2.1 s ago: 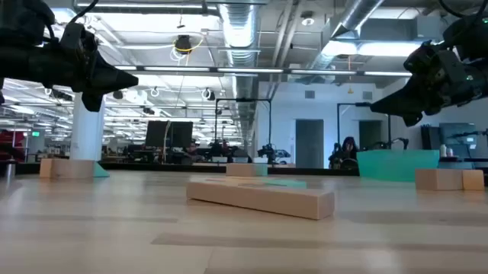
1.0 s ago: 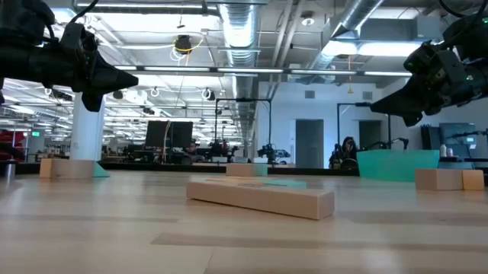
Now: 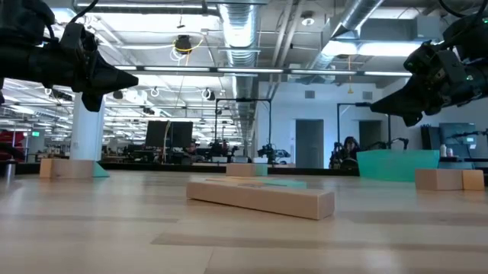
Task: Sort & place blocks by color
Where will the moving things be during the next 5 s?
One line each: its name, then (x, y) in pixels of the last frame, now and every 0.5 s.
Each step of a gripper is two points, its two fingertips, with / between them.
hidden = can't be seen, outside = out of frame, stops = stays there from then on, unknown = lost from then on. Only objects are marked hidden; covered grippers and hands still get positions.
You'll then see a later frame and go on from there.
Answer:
tan wooden block: (438, 180) (438, 180) (438, 180) (438, 180) (438, 180) (438, 180) (438, 180) (424, 164) (399, 138) (383, 124) (394, 154)
robot's left gripper: (139, 85)/(139, 85) (139, 87)/(139, 87) (139, 44)/(139, 44) (169, 39)/(169, 39) (196, 91)/(196, 91) (212, 86)/(214, 78) (209, 93)/(214, 81) (209, 93)/(214, 81) (209, 94)/(214, 80) (207, 97)/(215, 82) (206, 98)/(215, 81)
robot's right gripper: (371, 112)/(370, 114) (371, 112)/(370, 114) (366, 106)/(366, 107) (361, 52)/(360, 54) (331, 62)/(331, 67) (425, 96)/(410, 112) (456, 161)/(423, 162) (437, 190)/(419, 187) (357, 109)/(354, 113) (368, 125)/(375, 127) (379, 158)/(389, 158)

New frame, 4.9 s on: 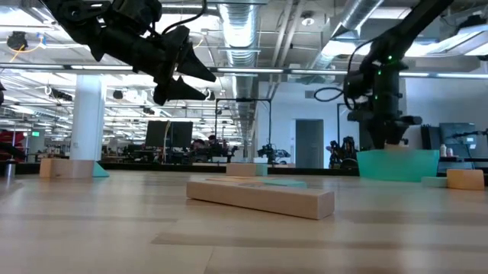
tan wooden block: (394, 151) (393, 165) hidden hidden hidden hidden hidden hidden hidden hidden hidden
teal triangular block: (96, 170) (96, 170) (96, 170) (96, 170) (96, 170) (96, 170) (90, 157) (58, 96) (26, 34) hidden hidden
robot's left gripper: (206, 98)/(215, 81) (206, 99)/(216, 81) (202, 104)/(210, 86) (120, 126)/(136, 119) (96, 138)/(112, 141) (85, 167)/(94, 173) (90, 173)/(95, 176) (142, 139)/(148, 136) (54, 46)/(64, 32) outside outside
robot's right gripper: (380, 155)/(389, 155) (372, 155)/(385, 155) (359, 133)/(374, 137) (329, 95)/(339, 105) (309, 79)/(316, 93) (310, 81)/(317, 94) (311, 81)/(317, 94) (310, 81)/(316, 93) (305, 77)/(310, 89) stops

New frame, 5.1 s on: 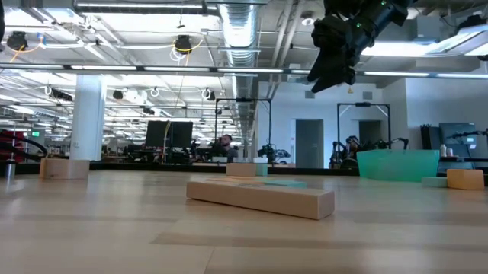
robot's left gripper: outside outside (175, 57)/(179, 29) (187, 88)/(193, 78) (188, 90)/(196, 80) (184, 93)/(194, 83) (182, 94)/(193, 84) (182, 95)/(193, 84) (181, 96)/(191, 86) (175, 101)/(185, 90) (172, 102)/(180, 90)
robot's right gripper: (308, 81)/(313, 92) (309, 78)/(313, 90) (300, 63)/(304, 80) (301, 63)/(312, 81) (265, 94)/(275, 106) (261, 153)/(269, 156) (260, 162)/(266, 164) (257, 158)/(261, 160) (239, 149)/(250, 154) (231, 149)/(247, 154) (224, 148)/(244, 153)

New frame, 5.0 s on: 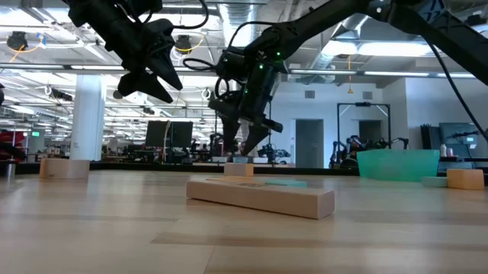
tan rectangular block: (239, 170) (234, 170) (224, 170) (222, 170) (222, 170) (222, 170) (222, 170) (217, 169) (221, 41) (230, 13) (230, 10)
robot's left gripper: (172, 102)/(180, 90) (167, 105)/(174, 93) (160, 109)/(165, 98) (156, 108)/(162, 98) (193, 127)/(190, 124) (224, 155)/(217, 155) (223, 175)/(215, 175) (211, 172)/(209, 171) (221, 46)/(216, 34) (228, 22)/(223, 10) (228, 16)/(223, 4)
robot's right gripper: (224, 148)/(244, 153) (223, 161)/(244, 162) (223, 171)/(244, 170) (222, 150)/(239, 152) (294, 101)/(305, 105) (330, 88)/(342, 100) (333, 90)/(344, 102) (318, 81)/(328, 94) (277, 10)/(273, 24) outside/(237, 2) outside/(230, 8)

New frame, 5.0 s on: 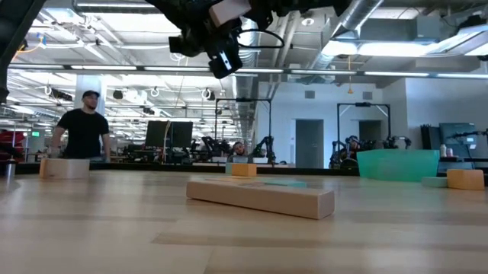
tan rectangular block: (230, 10) (230, 8) (285, 15) (362, 107) (378, 138) (384, 149) hidden hidden hidden hidden hidden
robot's left gripper: (228, 16)/(223, 4) (228, 15)/(222, 0) (222, 72)/(219, 51) (198, 54)/(197, 42) (185, 32)/(187, 28) (178, 49)/(180, 45) (179, 50)/(182, 35) (159, 69)/(160, 54) (171, 87)/(172, 72) stops
robot's right gripper: outside/(230, 8) outside/(227, 5) (294, 11)/(290, 21) (355, 108)/(360, 109) (369, 141)/(378, 141) (367, 148)/(382, 148) (366, 123)/(381, 122) (347, 83)/(357, 89) (408, 130)/(426, 132) (454, 159)/(480, 158) (459, 178)/(486, 178)

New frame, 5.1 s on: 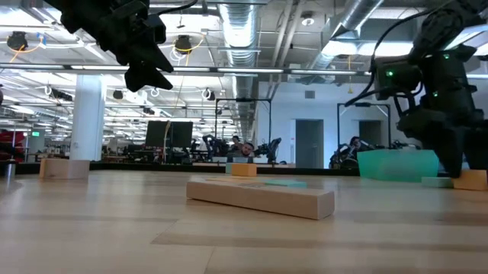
orange block: (470, 180) (470, 180) (406, 144) hidden hidden hidden hidden hidden hidden hidden hidden
robot's left gripper: (171, 87)/(172, 72) (171, 88)/(172, 72) (166, 89)/(167, 73) (170, 87)/(167, 73) (177, 82)/(173, 69) (174, 84)/(171, 71) (174, 83)/(171, 70) (170, 81)/(165, 65) (158, 81)/(148, 62) (131, 115)/(123, 101) (232, 144)/(223, 139)
robot's right gripper: (456, 179)/(485, 180) (471, 185)/(483, 186) (400, 118)/(407, 127) outside outside outside outside (401, 76)/(420, 107) (333, 23)/(345, 66) (343, 22)/(344, 66) (346, 28)/(343, 70)

